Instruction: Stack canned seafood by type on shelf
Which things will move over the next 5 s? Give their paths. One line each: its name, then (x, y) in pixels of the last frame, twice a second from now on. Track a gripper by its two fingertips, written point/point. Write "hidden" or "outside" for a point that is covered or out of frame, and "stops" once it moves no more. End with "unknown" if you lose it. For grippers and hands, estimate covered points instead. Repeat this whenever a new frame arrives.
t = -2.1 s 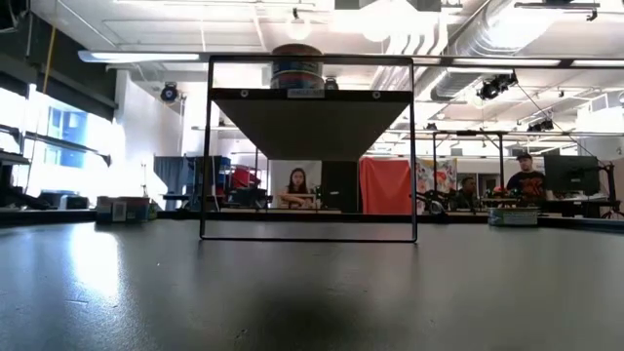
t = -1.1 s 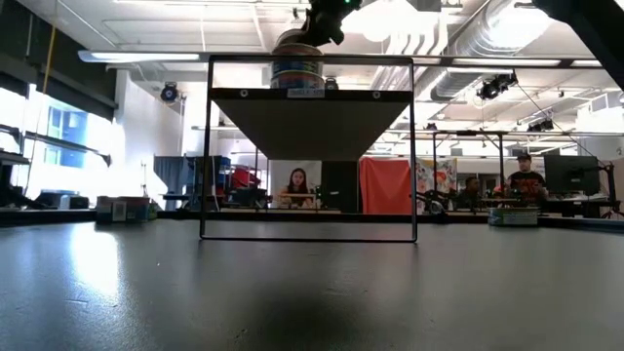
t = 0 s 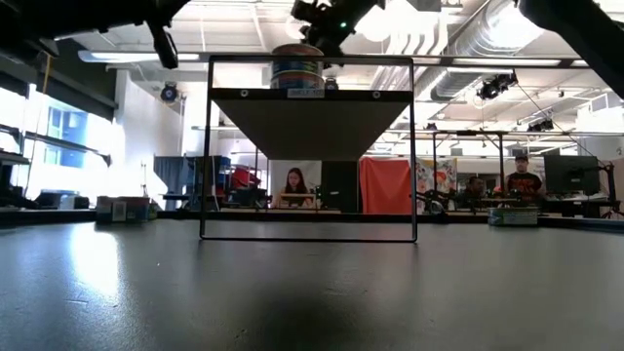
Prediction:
blue seafood can with gold lid: hidden (291, 69) (304, 60) (314, 54) (316, 61) (318, 66) hidden hidden hidden hidden hidden
blue seafood can with red stripe: (297, 59) (297, 59) (295, 59) (294, 59) (294, 59) (294, 59) (293, 59) (290, 59) (289, 59) stops
blue seafood can with red stripe: (297, 84) (297, 84) (295, 83) (294, 83) (294, 83) (294, 83) (293, 83) (290, 83) (289, 83) stops
left gripper: (200, 0)/(195, 0) (209, 1)/(205, 2) (213, 3)/(210, 5) (216, 5)/(214, 7) (216, 8)/(214, 10) (216, 9)/(214, 12) (216, 8)/(214, 11) (216, 10)/(214, 13) (216, 11)/(215, 14) (217, 22)/(215, 26) (217, 25)/(215, 29)
right gripper: (292, 59)/(304, 67) (287, 64)/(300, 71) (299, 53)/(310, 60) (309, 46)/(318, 53) (311, 53)/(321, 59) (308, 62)/(319, 68) (298, 72)/(312, 79) (298, 79)/(314, 84) stops

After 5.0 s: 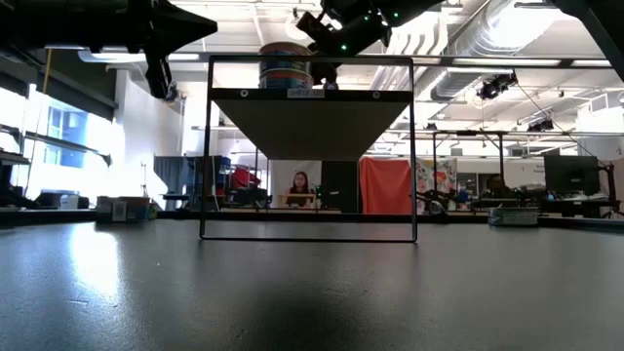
left gripper: (217, 25)/(215, 29) (217, 29)/(215, 33) (217, 29)/(215, 33) (217, 29)/(215, 33) (217, 29)/(215, 33) (217, 29)/(215, 33) (217, 32)/(215, 36) (217, 39)/(215, 42) (217, 44)/(215, 48) (217, 46)/(215, 50) (217, 50)/(215, 54)

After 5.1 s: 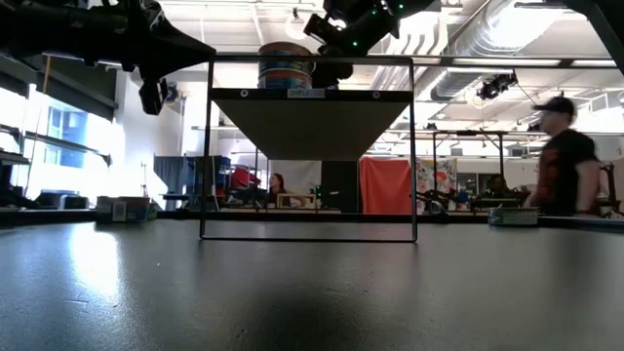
blue seafood can with red stripe: (285, 58) (285, 58) (285, 58) (285, 58) (285, 58) (285, 58) (285, 58) (285, 58) (294, 59) (305, 65) (315, 71)
blue seafood can with red stripe: (285, 82) (285, 82) (285, 82) (285, 82) (285, 82) (285, 82) (285, 82) (285, 82) (294, 84) (305, 88) (315, 92)
left gripper: (216, 51)/(215, 55) (216, 51)/(215, 55) (216, 51)/(215, 55) (216, 51)/(215, 55) (222, 53)/(220, 57) (248, 65)/(246, 69) (268, 78)/(265, 81) (244, 96)/(240, 99) (255, 101)/(252, 104) (265, 98)/(261, 101) (274, 94)/(270, 98)
right gripper: (301, 81)/(314, 87) (301, 82)/(314, 88) (299, 81)/(311, 87) (301, 83)/(313, 88) (312, 85)/(318, 90) (331, 82)/(336, 86) (347, 80)/(351, 82) (347, 80)/(351, 82) (343, 75)/(347, 78) (338, 57)/(343, 61) (333, 40)/(339, 43)

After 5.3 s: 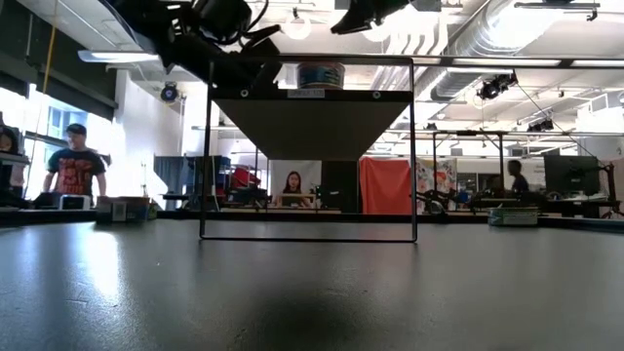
left gripper: (280, 92)/(276, 96) (286, 96)/(282, 100) (270, 101)/(266, 104) (252, 136)/(248, 138) (258, 135)/(254, 137) (263, 121)/(259, 124) (262, 78)/(258, 81) (250, 32)/(246, 33) (197, 60)/(193, 60) (138, 164)/(134, 164) (136, 189)/(132, 189)
right gripper: (331, 29)/(336, 33) (329, 26)/(337, 31) (329, 25)/(337, 30) (329, 25)/(337, 30) (329, 25)/(337, 30) (329, 26)/(337, 31) (328, 23)/(337, 32) (330, 27)/(340, 36) (345, 44)/(355, 54) (377, 64)/(385, 72) (402, 70)/(408, 69)

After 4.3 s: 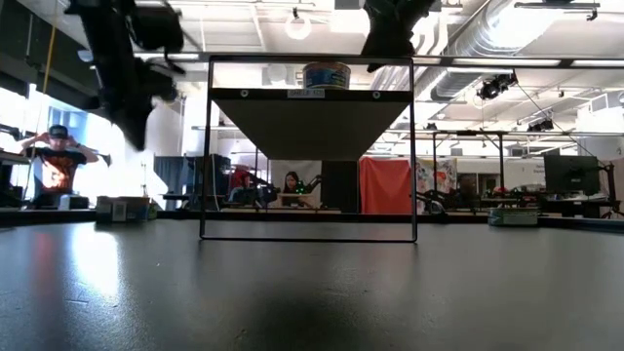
blue seafood can with barcode sticker: (123, 210) (123, 210) (133, 210) (129, 211) (66, 213) (122, 218) (257, 226) (392, 233) (419, 235) (419, 235) (429, 236)
left gripper: (142, 149)/(138, 150) (131, 185)/(127, 185) (145, 195)/(139, 195) (142, 204)/(132, 204) (72, 210)/(48, 210) (113, 177)/(88, 177) (227, 117)/(210, 119) (342, 57)/(332, 60) (319, 101)/(312, 108) (333, 116)/(324, 126) (356, 154)/(344, 164)
right gripper: (362, 57)/(370, 71) (401, 75)/(408, 72) (403, 63)/(409, 63) (405, 54)/(410, 57) outside outside outside outside (609, 171)/(622, 195) (570, 198)/(622, 234) (506, 248)/(593, 283)

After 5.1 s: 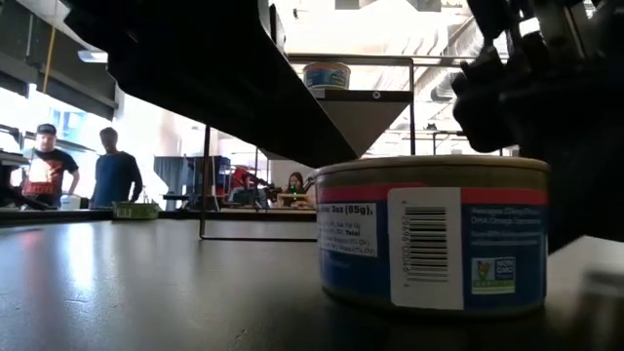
blue seafood can with barcode sticker: (432, 236) (399, 216) (366, 196) (344, 180) (370, 182) (395, 184) hidden hidden hidden (328, 41) (327, 44)
left gripper: (361, 164)/(347, 174) (280, 178)/(266, 188) (199, 193)/(186, 203) (129, 194)/(116, 204) (104, 143)/(90, 152) (78, 92)/(64, 100) outside outside outside outside outside
right gripper: (492, 258)/(585, 292) outside outside outside outside (366, 122)/(473, 162) outside outside outside (320, 40)/(330, 47) (318, 46)/(330, 50)

